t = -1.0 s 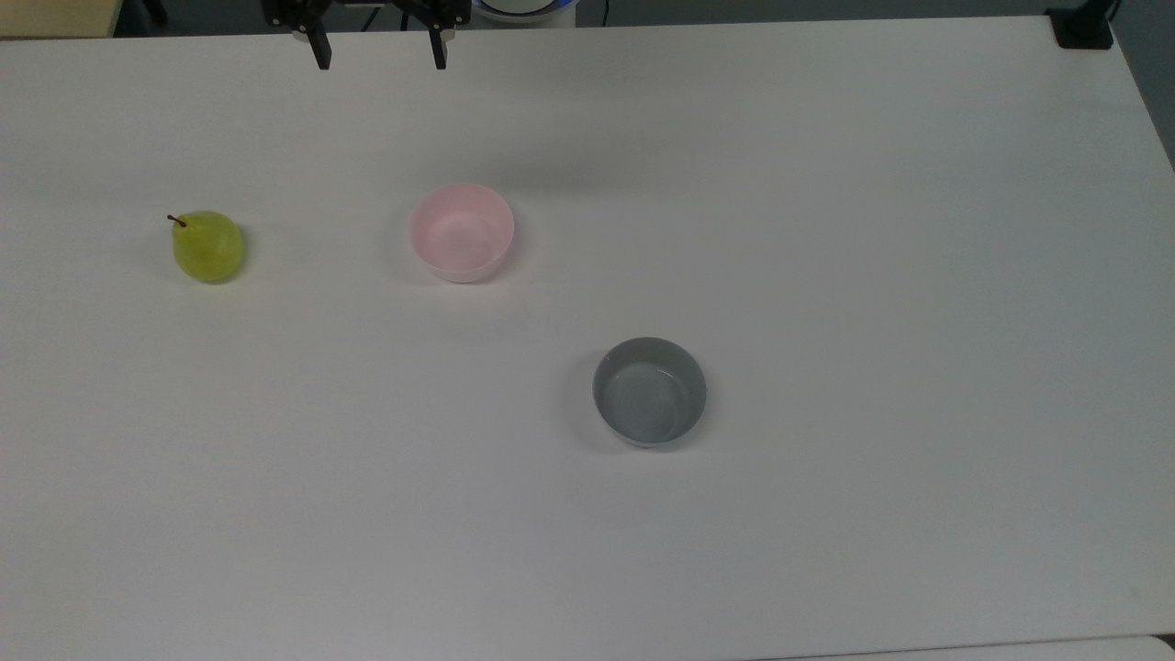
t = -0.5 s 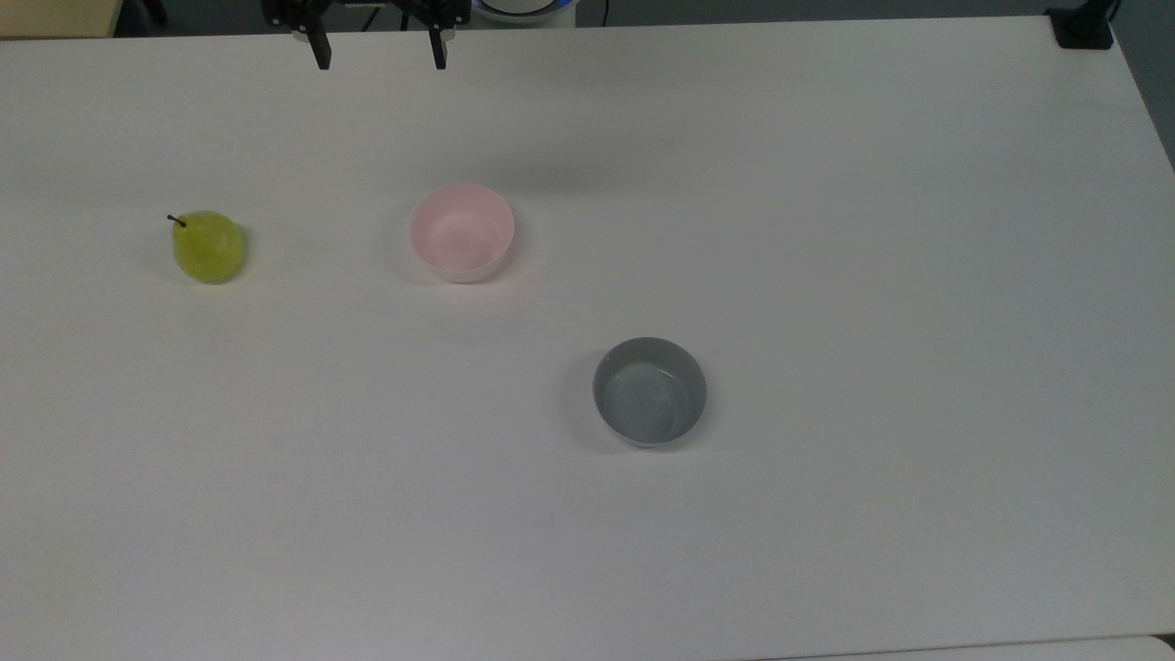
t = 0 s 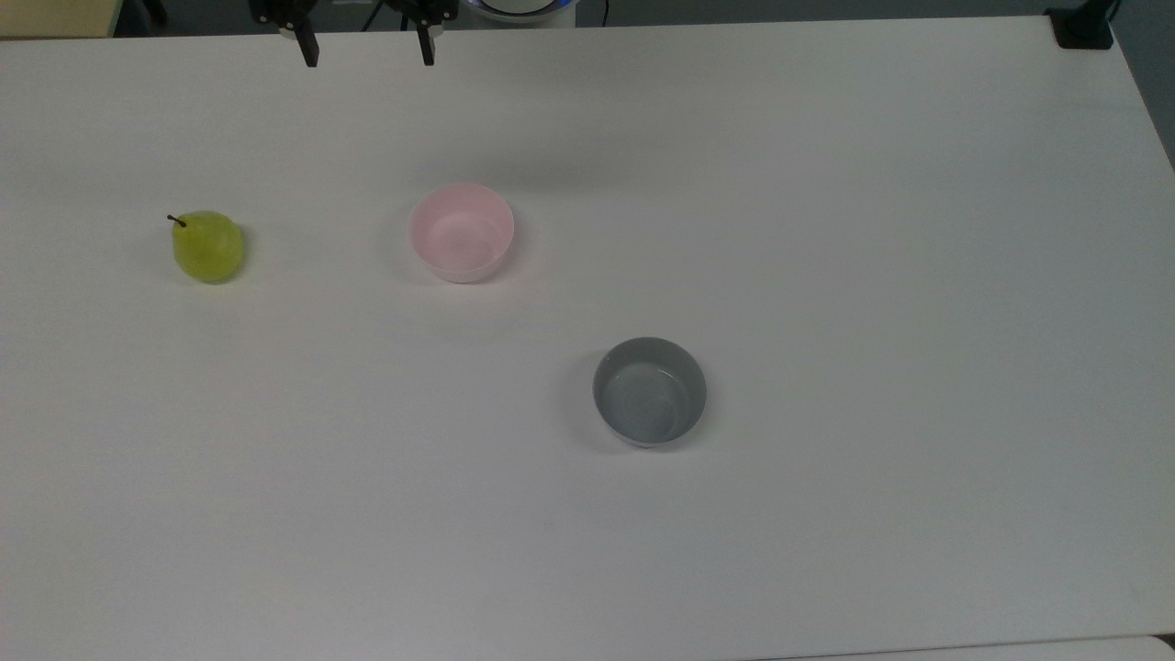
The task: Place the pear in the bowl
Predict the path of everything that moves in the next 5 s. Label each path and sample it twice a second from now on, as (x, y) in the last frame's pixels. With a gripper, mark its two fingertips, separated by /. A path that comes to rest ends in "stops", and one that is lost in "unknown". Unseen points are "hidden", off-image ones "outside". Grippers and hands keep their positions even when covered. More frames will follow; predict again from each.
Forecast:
green pear: (209, 246) (209, 246) (209, 246) (209, 246) (209, 246) (209, 246) (209, 247) (203, 236) (193, 190) (218, 133) (297, 109)
gripper: (318, 59)/(425, 58) (259, 60)/(366, 41) (137, 65)/(243, 51) (112, 131)/(207, 123) (140, 192)/(226, 189) (148, 221)/(231, 219) (172, 246)/(245, 244) (172, 244)/(236, 243) (157, 199)/(227, 195) (178, 121)/(256, 112) (258, 113)/(339, 103)

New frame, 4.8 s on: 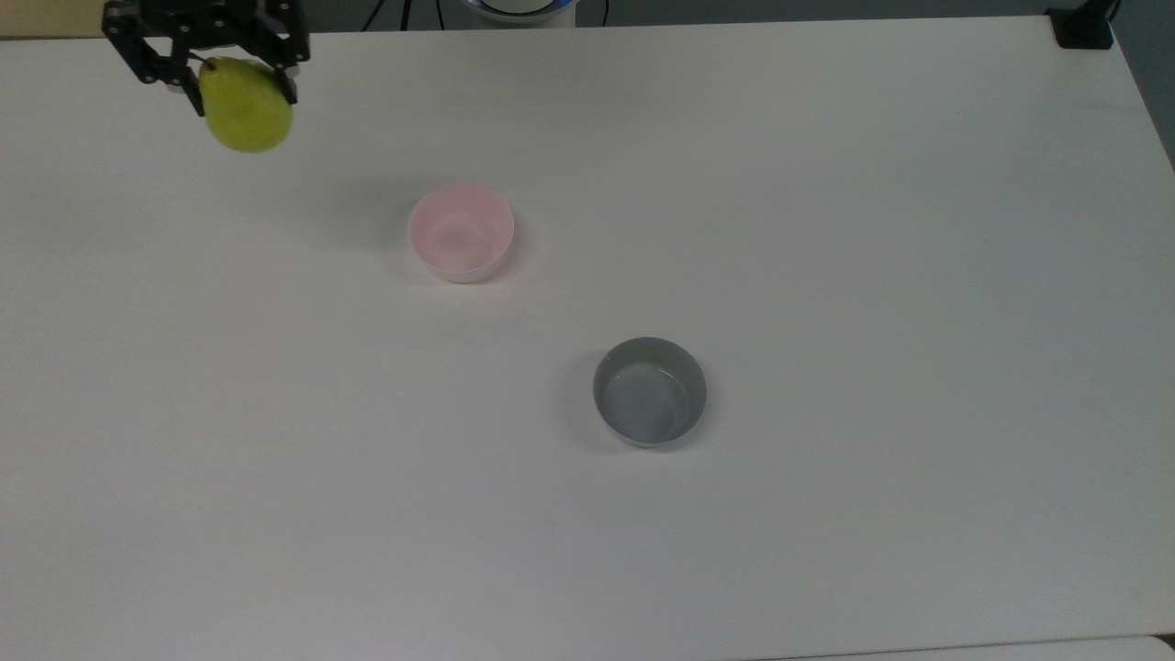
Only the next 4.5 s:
green pear: (246, 105) (364, 116) (419, 158) (465, 200) (465, 230) (458, 235) (445, 233) stops
gripper: (208, 109)/(288, 99) (326, 120)/(406, 108) (419, 167)/(486, 151) (432, 209)/(493, 193) (434, 234)/(492, 218) (429, 240)/(486, 225) (399, 234)/(475, 216) (382, 199)/(465, 182) (338, 127)/(436, 125) (335, 71)/(440, 68)

